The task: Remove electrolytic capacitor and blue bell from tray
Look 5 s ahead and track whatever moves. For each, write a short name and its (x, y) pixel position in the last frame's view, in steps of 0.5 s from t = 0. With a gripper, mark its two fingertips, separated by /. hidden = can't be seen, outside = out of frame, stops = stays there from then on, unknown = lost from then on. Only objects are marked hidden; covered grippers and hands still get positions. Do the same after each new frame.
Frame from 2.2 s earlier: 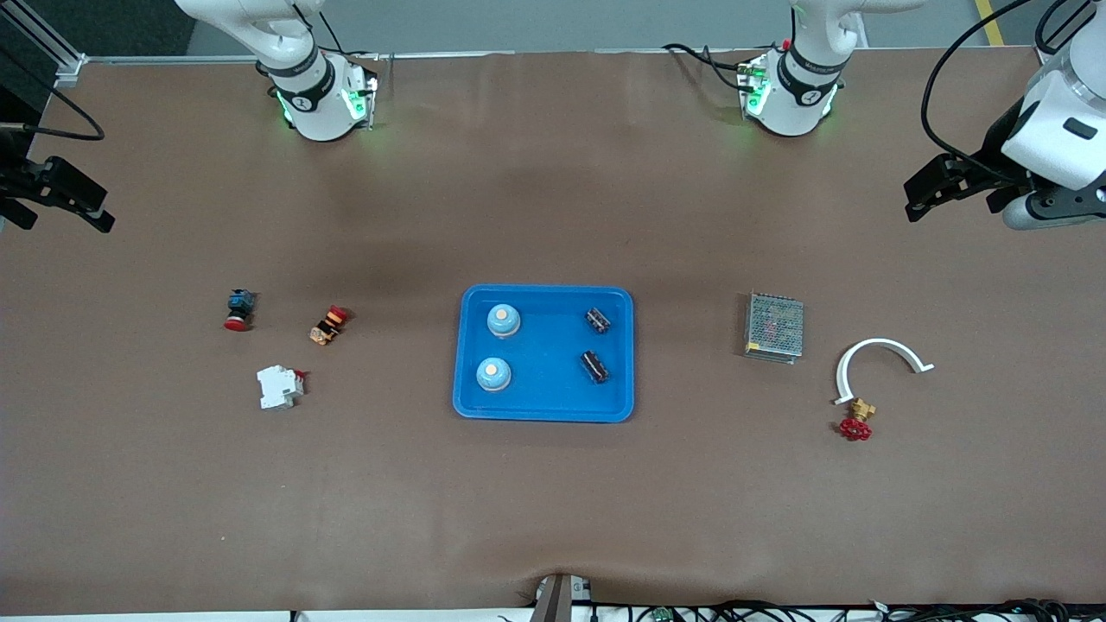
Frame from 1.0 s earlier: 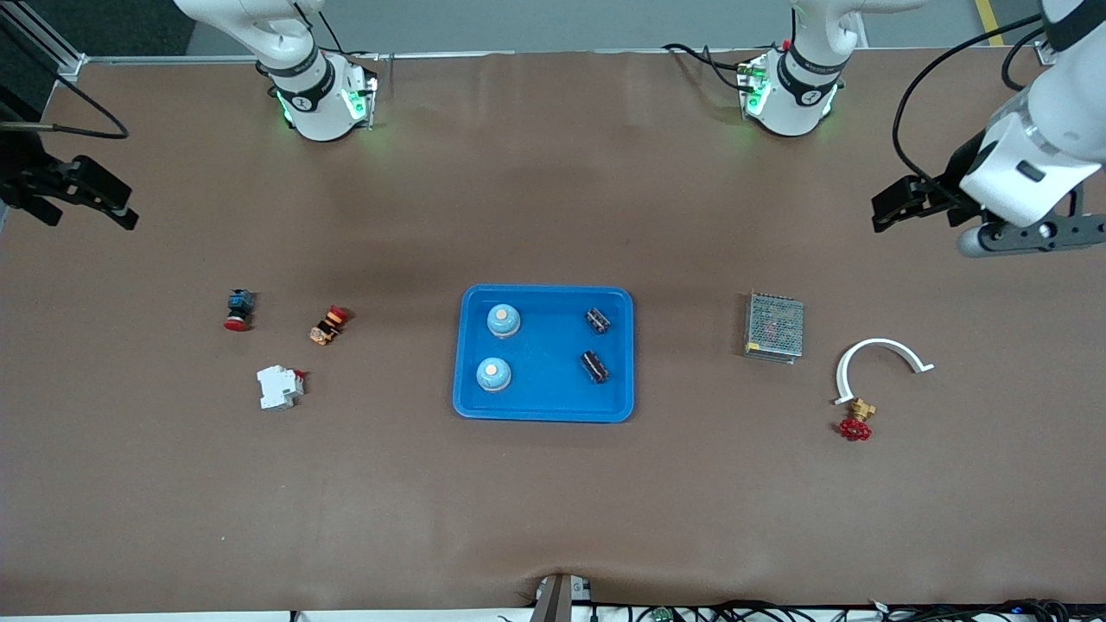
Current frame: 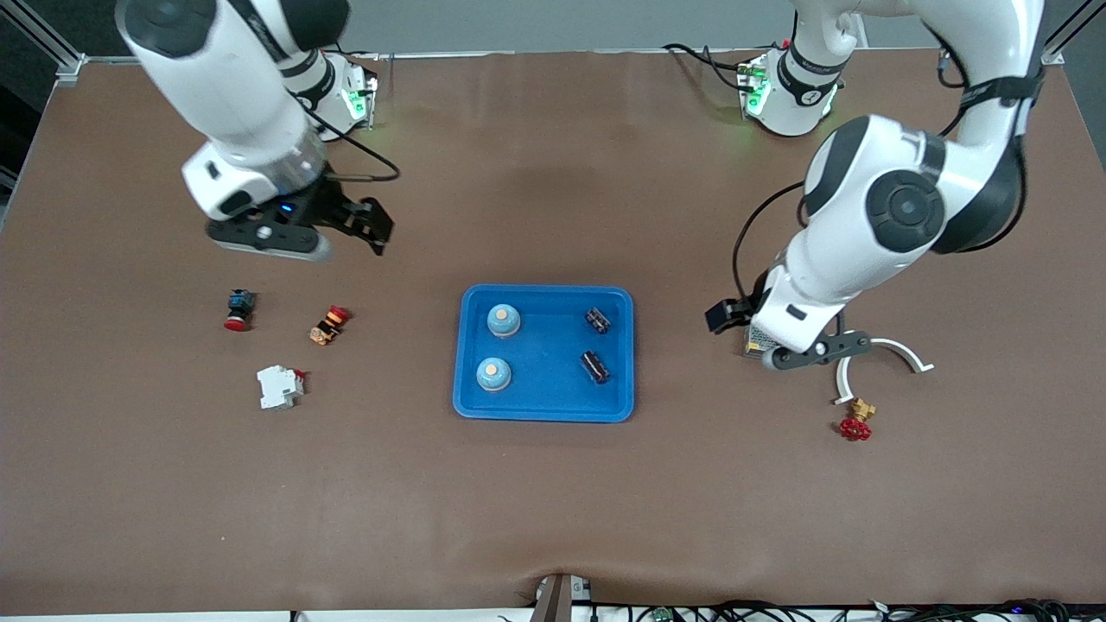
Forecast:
robot's left gripper: (717, 329)/(772, 317) (661, 356)/(709, 340) (626, 365)/(671, 344) (600, 371)/(642, 348) (582, 373)/(620, 349) (575, 369)/(606, 346) (577, 373)/(600, 356) (581, 379)/(593, 370) (627, 385)/(642, 377) (719, 382)/(736, 374) (835, 381)/(853, 375)
robot's right gripper: (319, 241)/(380, 249) (403, 281)/(460, 283) (461, 315)/(513, 313) (471, 326)/(519, 324) (478, 329)/(524, 326) (484, 326)/(528, 322) (482, 323)/(526, 319) (486, 324)/(529, 320) (487, 323)/(530, 318) stops

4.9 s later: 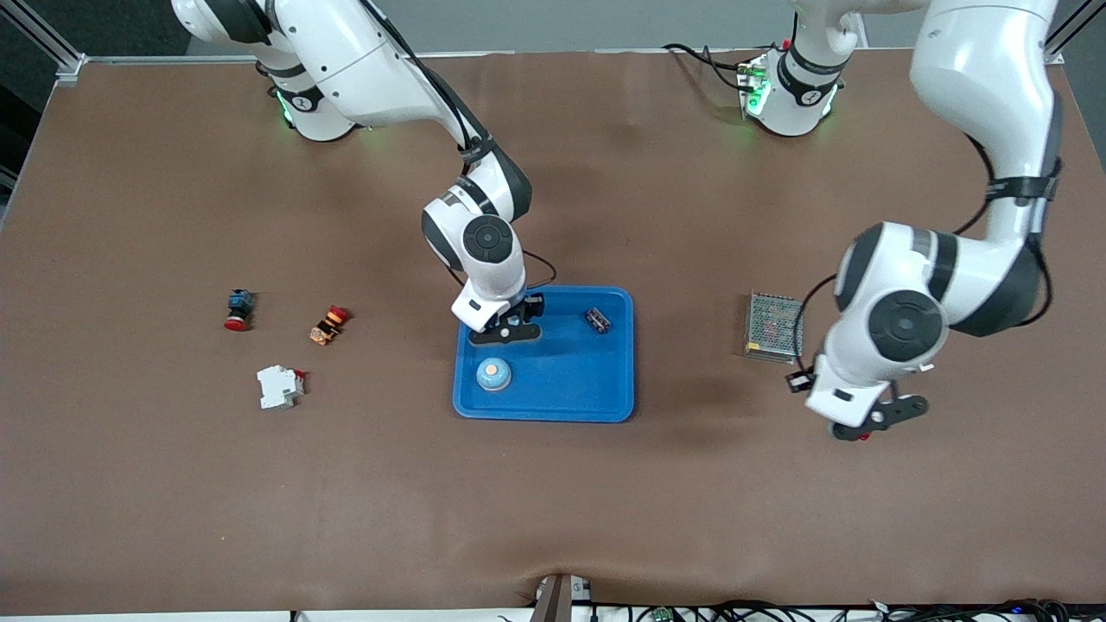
blue bell: hidden hidden hidden hidden hidden (204, 390) (207, 401) (226, 402) (233, 399) stops
robot's left gripper: (809, 383)/(828, 376) (883, 381)/(902, 377) (904, 389)/(921, 386) (887, 393)/(903, 390) (878, 397)/(914, 392) (873, 399)/(924, 392) (796, 379)/(849, 372) (687, 335)/(738, 325) (613, 307)/(662, 296) (595, 307)/(642, 295) (565, 314)/(601, 297)
robot's right gripper: (495, 322)/(525, 319) (495, 322)/(525, 319) (464, 307)/(499, 301) (339, 333)/(375, 315) (218, 371)/(251, 342) (169, 415)/(194, 381) (191, 425)/(210, 393) (217, 416)/(235, 387) (223, 413)/(240, 384) stops

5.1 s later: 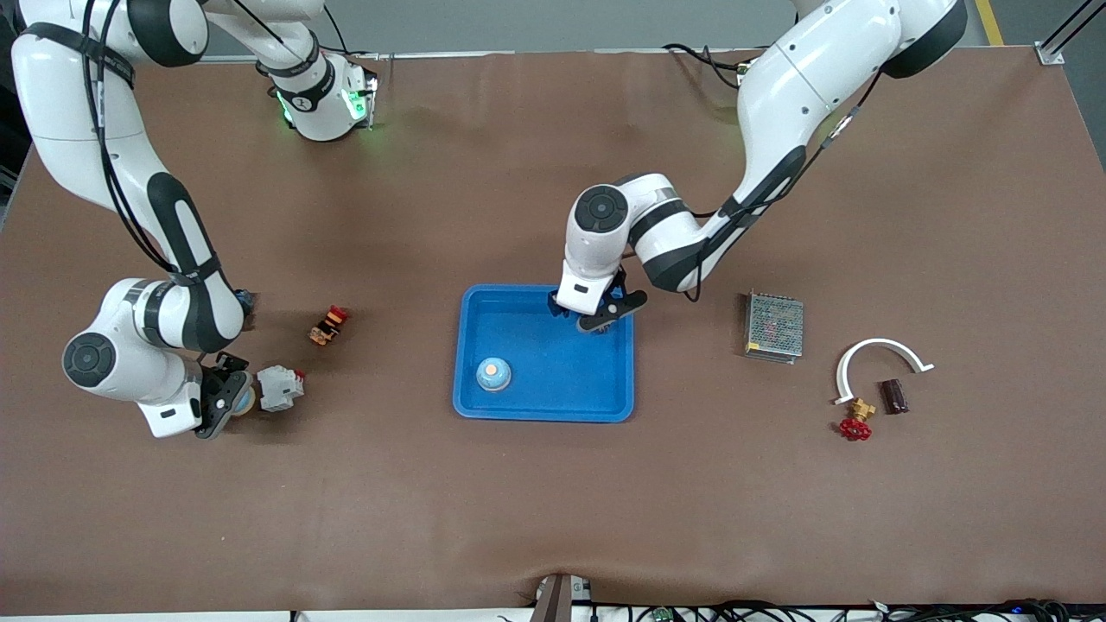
small black electrolytic capacitor: hidden hidden hidden hidden hidden hidden hidden hidden hidden (792, 313) (839, 299)
robot's left gripper: (564, 313)/(600, 296) (568, 313)/(598, 298) (587, 326)/(616, 311) (592, 323)/(614, 312) (593, 331)/(607, 324) (594, 333)/(607, 326) (603, 334)/(618, 326) (646, 341)/(662, 335) (719, 333)/(738, 328) (808, 320)/(827, 317) (842, 303)/(861, 301)
robot's right gripper: (222, 416)/(246, 379) (205, 422)/(234, 381) (212, 420)/(253, 384) (300, 382)/(353, 364) (399, 365)/(452, 365) (440, 374)/(489, 379) (449, 370)/(496, 375) (462, 369)/(508, 373) (470, 372)/(515, 375) stops

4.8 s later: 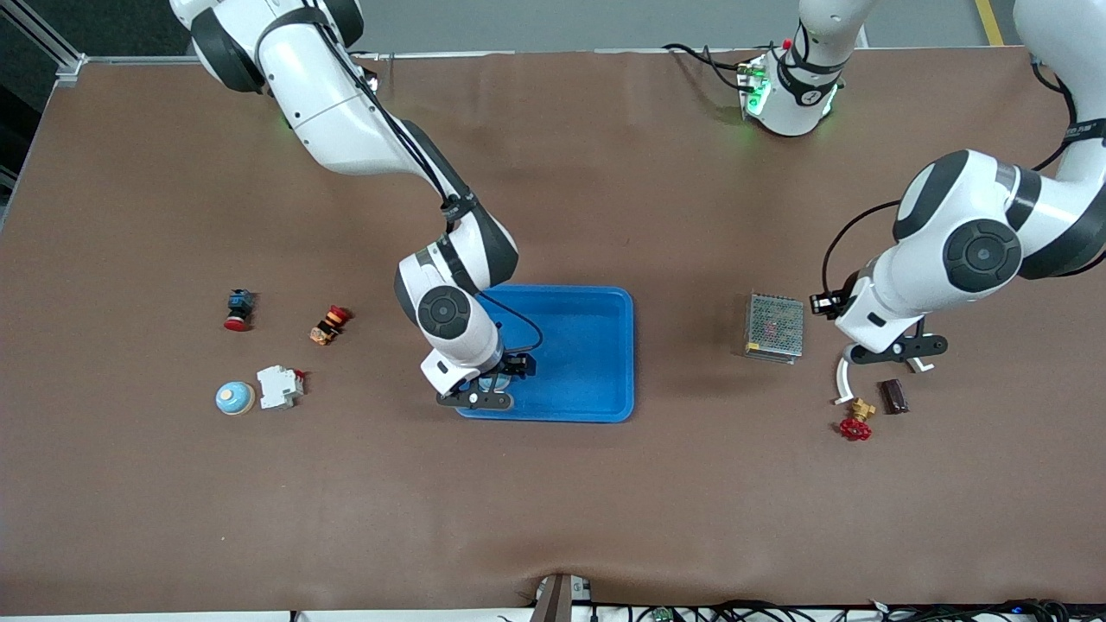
blue bell: (494, 373) (494, 373) (494, 373) (494, 373) (494, 373) (494, 373) (444, 353) (390, 337) (333, 326) (276, 314) (271, 311)
small black electrolytic capacitor: (821, 304) (864, 292) (876, 276) (873, 278) (871, 280) (868, 287) (869, 292) (867, 298) (863, 303) (858, 308) (854, 312)
robot's left gripper: (823, 309)/(843, 307) (864, 296)/(883, 294) (875, 278)/(893, 276) (868, 271)/(886, 268) (869, 278)/(885, 276) (862, 290)/(877, 289) (858, 297)/(874, 296) (870, 307)/(885, 305) (856, 310)/(871, 308) (851, 312)/(866, 309) (856, 333)/(893, 324)
robot's right gripper: (478, 371)/(522, 373) (473, 374)/(518, 375) (473, 374)/(517, 375) (473, 374)/(516, 375) (478, 377)/(509, 377) (477, 372)/(509, 372) (442, 345)/(477, 337) (342, 337)/(378, 321) (268, 327)/(301, 307) (250, 322)/(278, 301) (253, 320)/(281, 301)

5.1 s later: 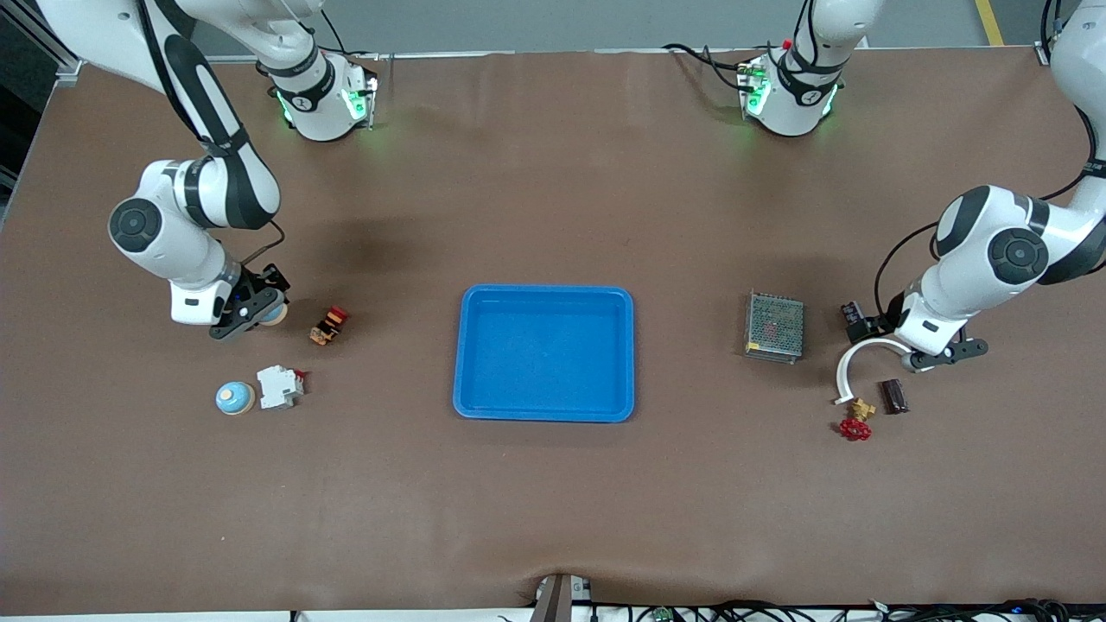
robot's left gripper: (855, 339)/(896, 329) (853, 383)/(909, 378) (815, 402)/(877, 403) (805, 387)/(873, 390) (789, 343)/(861, 342) (871, 292)/(942, 282) (959, 226)/(1035, 220) (1000, 216)/(1078, 213) (937, 210)/(1014, 206) (944, 205)/(1022, 200) (941, 190)/(1018, 189)
robot's right gripper: (256, 320)/(283, 301) (266, 330)/(293, 311) (270, 332)/(296, 313) (262, 336)/(299, 310) (251, 346)/(290, 318) (195, 355)/(242, 326) (143, 348)/(200, 319) (99, 325)/(167, 305) (69, 292)/(140, 292) (57, 295)/(127, 293) (68, 266)/(136, 264)

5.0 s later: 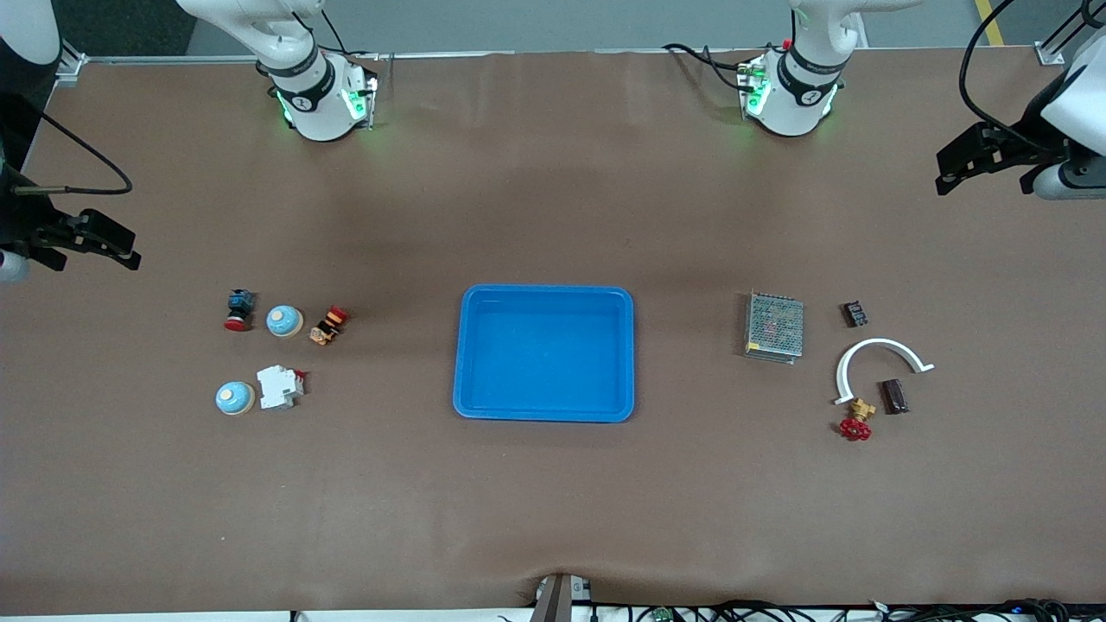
robot's left gripper: (941, 190)/(1018, 189) (958, 189)/(1036, 189) (964, 183)/(1043, 182) (967, 177)/(1047, 176) (967, 175)/(1047, 175) (971, 159)/(1053, 157) (966, 161)/(1047, 160) (962, 161)/(1042, 161) (961, 164)/(1042, 164) stops

